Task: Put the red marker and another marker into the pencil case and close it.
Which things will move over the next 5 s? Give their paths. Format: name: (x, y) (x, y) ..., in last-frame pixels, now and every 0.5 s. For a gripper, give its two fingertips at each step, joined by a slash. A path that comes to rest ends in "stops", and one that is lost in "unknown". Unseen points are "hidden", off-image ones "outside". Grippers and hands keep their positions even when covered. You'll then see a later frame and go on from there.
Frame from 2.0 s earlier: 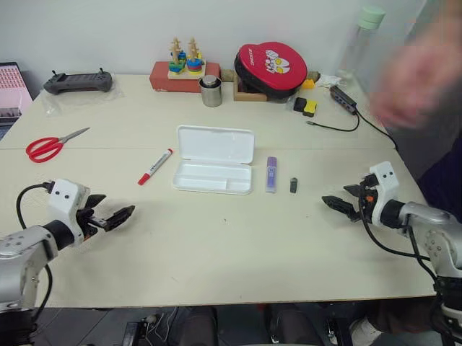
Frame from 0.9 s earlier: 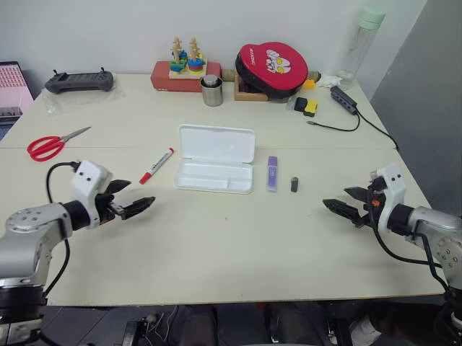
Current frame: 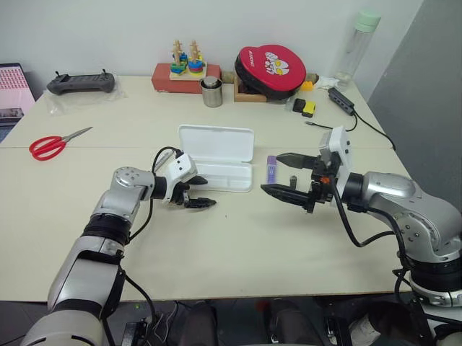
white plastic pencil case: (215, 159) (211, 159) (207, 169) (208, 183) (210, 190) stops
red and white marker: (157, 166) (157, 166) (157, 166) (157, 166) (157, 166) (160, 164) (160, 164) (161, 164) (175, 110) (210, 192) (209, 203)
left gripper: (208, 182)/(217, 203) (212, 186)/(214, 192) (212, 199)/(215, 204) (213, 195)/(217, 208) (216, 181)/(220, 203) (131, 133)/(157, 141) (151, 166)/(170, 171) (158, 167)/(164, 169) (170, 116)/(177, 119) (201, 189)/(204, 197) (205, 187)/(206, 205)
right gripper: (276, 158)/(261, 186) (274, 157)/(258, 186) (279, 166)/(266, 195) (278, 172)/(265, 200) (277, 174)/(265, 203) (266, 142)/(250, 171) (263, 140)/(245, 168) (266, 141)/(248, 168) (275, 126)/(260, 154) (280, 141)/(266, 172) (280, 154)/(266, 185)

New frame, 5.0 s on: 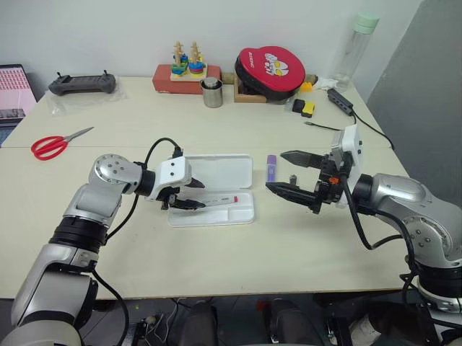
purple highlighter marker: (271, 174) (271, 174) (271, 174) (274, 166) (259, 165) (203, 187) (196, 212) (194, 218) stops
left gripper: (205, 187)/(206, 205) (238, 154)/(253, 182) (247, 150)/(268, 174) (244, 146)/(266, 169) (212, 161)/(235, 182) (142, 210)/(162, 230) (143, 211)/(165, 233) (142, 205)/(165, 226) (175, 179)/(196, 203) (234, 164)/(250, 190) (244, 154)/(262, 180)
right gripper: (280, 154)/(266, 185) (292, 157)/(271, 169) (278, 173)/(258, 179) (278, 170)/(270, 173) (265, 169)/(258, 175) (214, 185)/(209, 198) (206, 205)/(202, 218) (199, 202)/(196, 219) (215, 134)/(203, 166) (297, 161)/(275, 169) (295, 180)/(287, 184)

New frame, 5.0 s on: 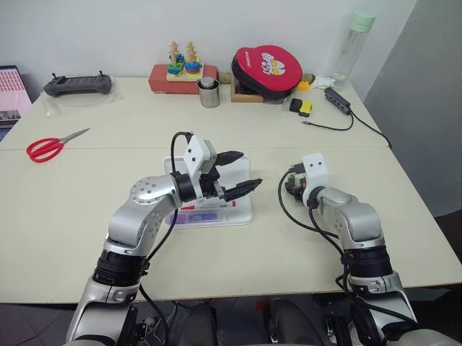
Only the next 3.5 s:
white plastic pencil case: (206, 191) (206, 191) (206, 191) (206, 191) (206, 191) (206, 193) (205, 202) (204, 210)
small dark gray eraser: (293, 184) (289, 171) (238, 206) (240, 212) (240, 213) (240, 213) hidden hidden
left gripper: (244, 154)/(262, 180) (239, 157)/(256, 185) (191, 186)/(206, 213) (191, 188)/(207, 215) (179, 175)/(200, 198) (152, 149)/(179, 165) (152, 163)/(176, 181) (155, 174)/(178, 194)
right gripper: (295, 180)/(287, 184) (293, 169)/(287, 174) (238, 203)/(233, 208) (240, 207)/(236, 214) (240, 180)/(233, 205) (233, 137)/(224, 145) (227, 172)/(221, 178) (222, 200)/(220, 205)

